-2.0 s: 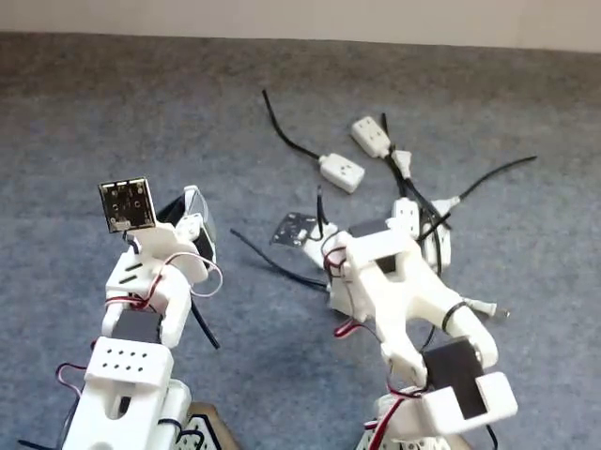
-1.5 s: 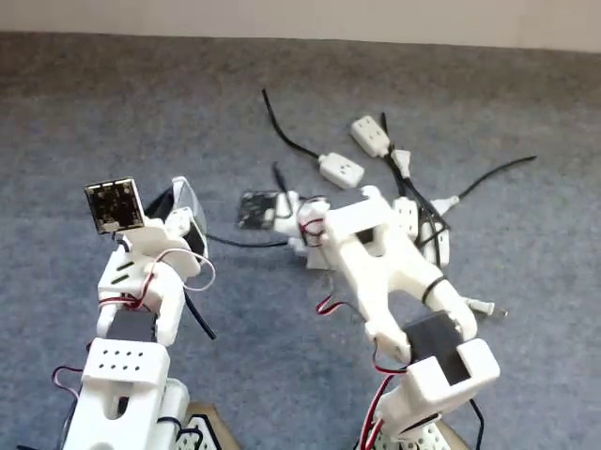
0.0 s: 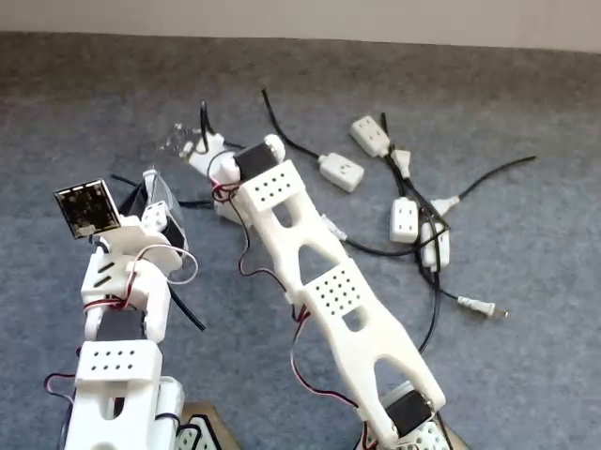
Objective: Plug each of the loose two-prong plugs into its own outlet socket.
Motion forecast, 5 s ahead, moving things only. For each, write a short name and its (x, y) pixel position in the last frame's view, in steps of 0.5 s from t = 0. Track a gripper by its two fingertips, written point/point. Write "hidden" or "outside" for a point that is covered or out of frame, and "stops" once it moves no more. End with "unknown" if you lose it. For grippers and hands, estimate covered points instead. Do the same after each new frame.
white two-prong plug with black cord: (159, 209) (159, 209) (194, 210) (230, 201) (237, 189) (242, 177) (241, 186) (240, 191) stops
left gripper: (143, 181)/(157, 174) (143, 181)/(157, 174) (188, 180)/(202, 176) (239, 169)/(256, 171) (242, 168)/(260, 171) (242, 166)/(261, 170) (238, 181)/(257, 185) (238, 188)/(256, 192) (237, 188)/(256, 193) stops
right gripper: (239, 219)/(243, 192) (254, 148)/(268, 122) (362, 105)/(390, 94) (434, 223)/(455, 223) (421, 277)/(441, 273) (411, 319)/(430, 313) stops

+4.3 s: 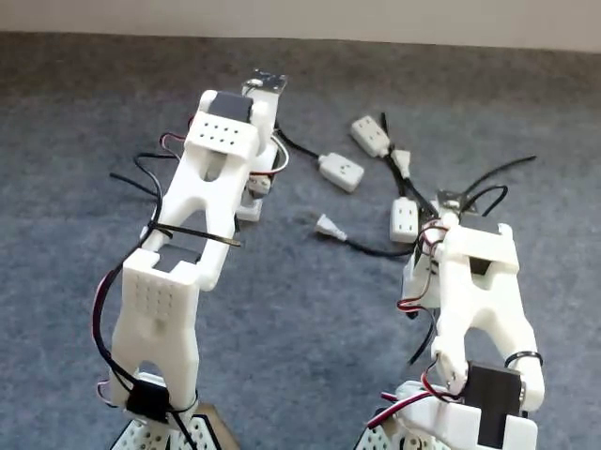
white outlet socket with black cord: (230, 205) (230, 206) (230, 208) (230, 210) (231, 209) (232, 209) (231, 210) (227, 208) (220, 201) (223, 184) (245, 149)
white two-prong plug with black cord: (239, 191) (240, 192) (240, 197) (239, 200) (238, 196) (237, 193) (231, 197) (222, 208) hidden hidden hidden
left gripper: (237, 188)/(255, 193) (238, 189)/(256, 194) (237, 196)/(256, 202) (237, 201)/(258, 208) (241, 200)/(263, 205) (245, 198)/(269, 202) (242, 205)/(260, 216) (235, 211)/(242, 231) (237, 192)/(246, 210) (242, 162)/(257, 172) (249, 118)/(279, 114)

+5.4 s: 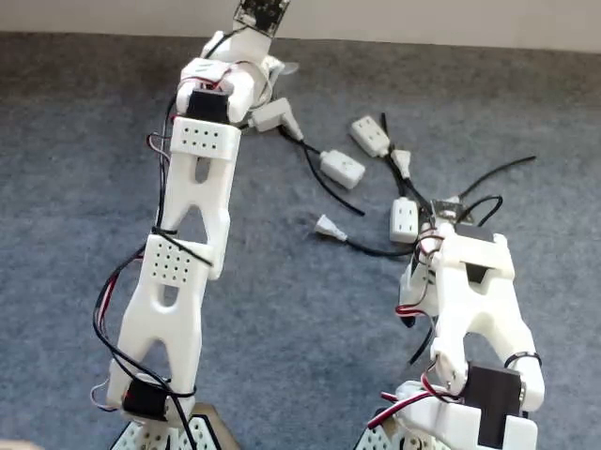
white outlet socket with black cord: (376, 144) (376, 144) (376, 144) (376, 144) (376, 144) (376, 144) hidden hidden hidden hidden (326, 230)
left gripper: (255, 82)/(297, 67) (244, 107)/(283, 98) (231, 139)/(268, 136) (222, 159)/(258, 161) (217, 163)/(254, 164) (213, 166)/(250, 167) (212, 167)/(249, 167) (212, 167)/(248, 167) (205, 167)/(240, 165) (188, 168)/(219, 160) (171, 169)/(199, 156)
right gripper: (408, 326)/(427, 320) (411, 283)/(432, 277) (415, 229)/(438, 224) (409, 190)/(433, 183) (388, 173)/(413, 161) (367, 155)/(392, 139) (377, 132)/(403, 118) (395, 108)/(422, 98) (392, 113)/(420, 108) (356, 162)/(385, 163) (321, 210)/(349, 217)

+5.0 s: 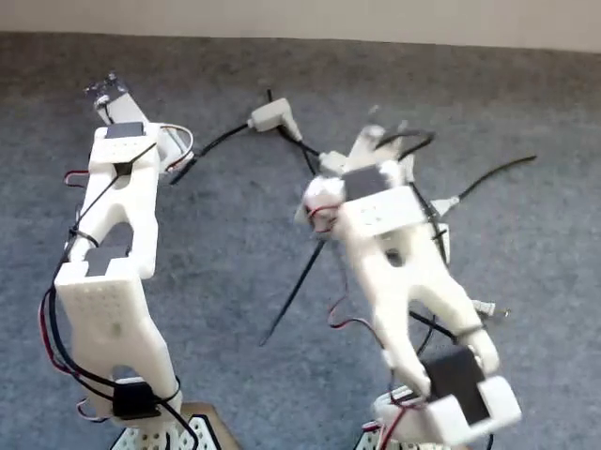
white outlet socket with black cord: (326, 230) (292, 277) stops
white two-prong plug with black cord: (352, 236) (352, 236) (352, 236) (352, 236) (345, 247) (339, 254) (338, 255) (335, 238) (312, 201) (263, 200) (238, 254)
left gripper: (171, 169)/(199, 156) (173, 168)/(203, 153) (173, 168)/(203, 153) (173, 168)/(203, 153) (173, 168)/(203, 153) (173, 168)/(203, 153) (173, 168)/(203, 153) (173, 168)/(203, 153) (156, 169)/(185, 152) (112, 176)/(139, 158) (90, 181)/(115, 163)
right gripper: (321, 210)/(349, 217) (285, 257)/(313, 264) (291, 238)/(320, 233) (316, 242)/(337, 223) (315, 239)/(334, 217) (308, 222)/(329, 205) (324, 252)/(338, 236) (317, 237)/(330, 222) (294, 188)/(311, 181) (258, 176)/(276, 179) (245, 200)/(265, 208)

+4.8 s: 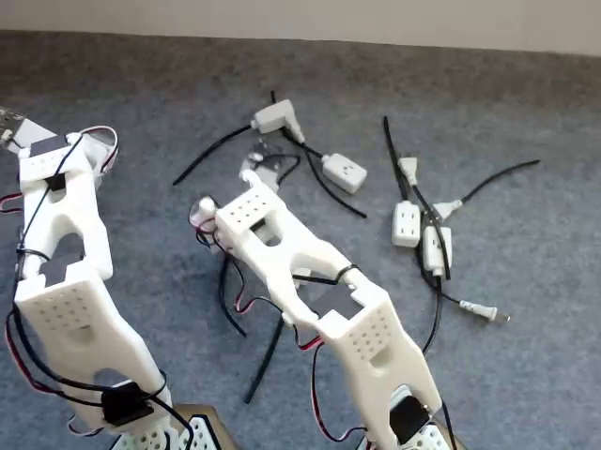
left gripper: (86, 184)/(111, 166) (96, 177)/(122, 159) (144, 178)/(175, 167) (200, 197)/(234, 196) (224, 203)/(258, 206) (237, 216)/(273, 223) (241, 230)/(272, 242) (243, 235)/(264, 247) (243, 235)/(263, 247) (244, 234)/(263, 246) (246, 232)/(263, 242)
right gripper: (235, 226)/(253, 234) (262, 161)/(283, 167) (333, 107)/(358, 110) (410, 85)/(436, 88) (441, 82)/(467, 88) (446, 82)/(472, 88) (446, 82)/(472, 88) (446, 82)/(472, 88) (446, 82)/(472, 88) (450, 82)/(476, 88) (456, 82)/(482, 89)

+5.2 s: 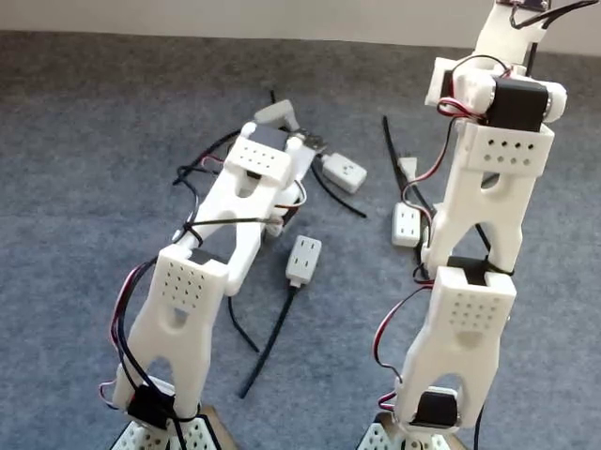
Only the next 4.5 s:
white two-prong plug with black cord: (247, 259) (249, 225) (251, 188) (266, 178) (296, 197) (300, 211) (305, 225) (300, 235) (293, 244) (293, 247)
left gripper: (247, 231)/(263, 241) (249, 193)/(266, 201) (248, 154)/(268, 158) (248, 156)/(271, 158) (279, 176)/(300, 180) (288, 190)/(308, 196) (298, 204)/(315, 212) (299, 208)/(316, 216) (298, 210)/(315, 218) (297, 214)/(315, 221)
right gripper: (458, 82)/(485, 89) (489, 79)/(514, 88) (525, 74)/(549, 85) (504, 71)/(525, 78) (398, 89)/(415, 86) (353, 143)/(367, 139) (307, 196)/(319, 193) (321, 198)/(332, 194) (340, 189)/(350, 186) (296, 198)/(306, 196)

